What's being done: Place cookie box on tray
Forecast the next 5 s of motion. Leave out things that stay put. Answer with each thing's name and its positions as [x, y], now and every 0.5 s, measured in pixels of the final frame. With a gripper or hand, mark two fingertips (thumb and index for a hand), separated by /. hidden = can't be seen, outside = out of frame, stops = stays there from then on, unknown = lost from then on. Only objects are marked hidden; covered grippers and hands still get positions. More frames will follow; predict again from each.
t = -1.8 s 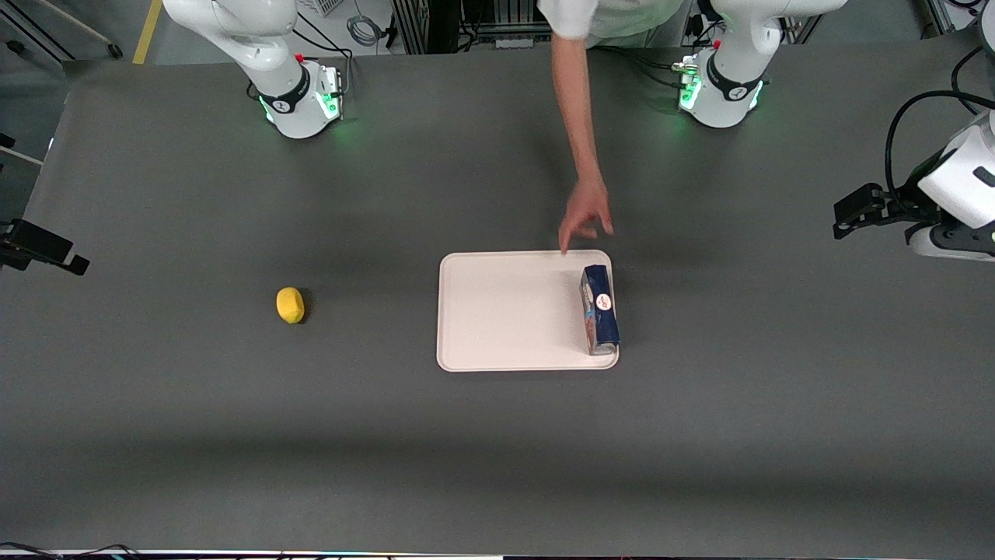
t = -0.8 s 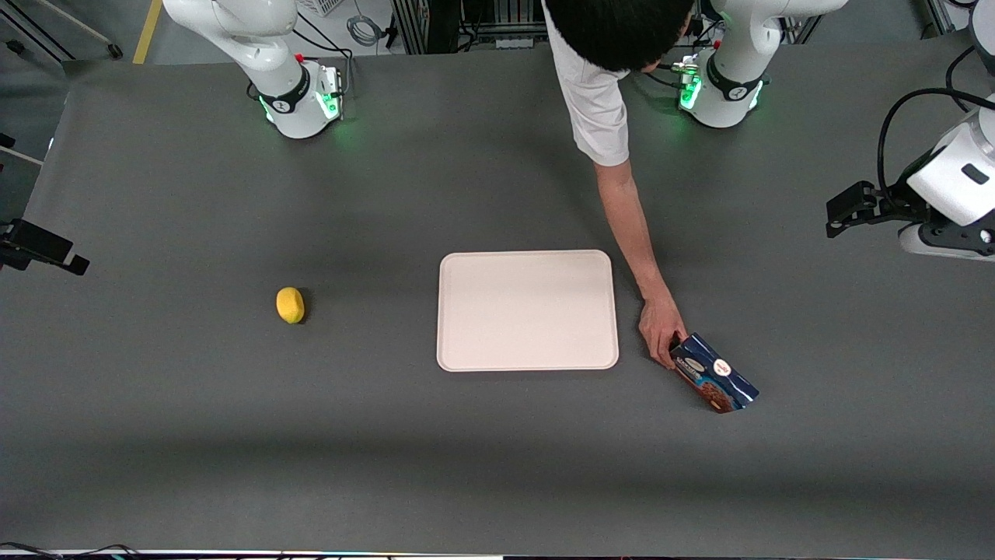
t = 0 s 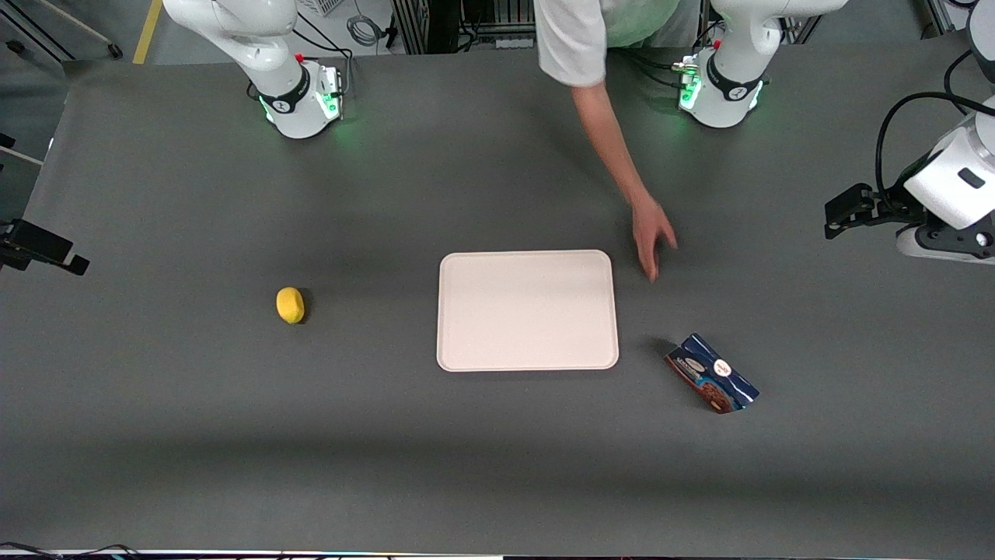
right gripper: [827, 235]/[827, 207] [827, 235]/[827, 207] [827, 235]/[827, 207] [827, 235]/[827, 207] [826, 235]/[826, 207] [826, 235]/[826, 207] [824, 235]/[824, 207] [810, 241]/[811, 218] [771, 275]/[766, 260] [741, 335]/[733, 323] [718, 373]/[722, 358]
human hand: [676, 247]/[653, 280] [566, 39]/[555, 45] outside outside outside outside outside outside outside outside outside

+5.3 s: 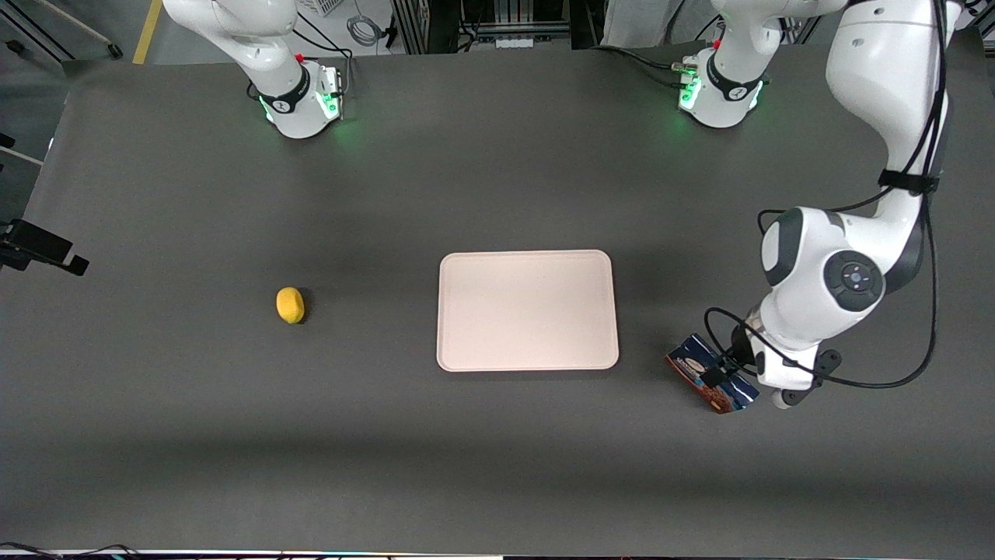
blue cookie box: [712, 373] [712, 373] [712, 373] [711, 374] [711, 375] [730, 371] [791, 321] [758, 288] [655, 294] [605, 307] [596, 310]
right gripper: [704, 384]/[720, 366] [698, 386]/[721, 364] [693, 387]/[719, 364] [696, 383]/[718, 366] [704, 377]/[719, 366] [722, 371]/[737, 360] [782, 321]/[796, 310] [747, 285]/[761, 276] [640, 291]/[661, 286] [592, 308]/[617, 304] [584, 313]/[609, 310]

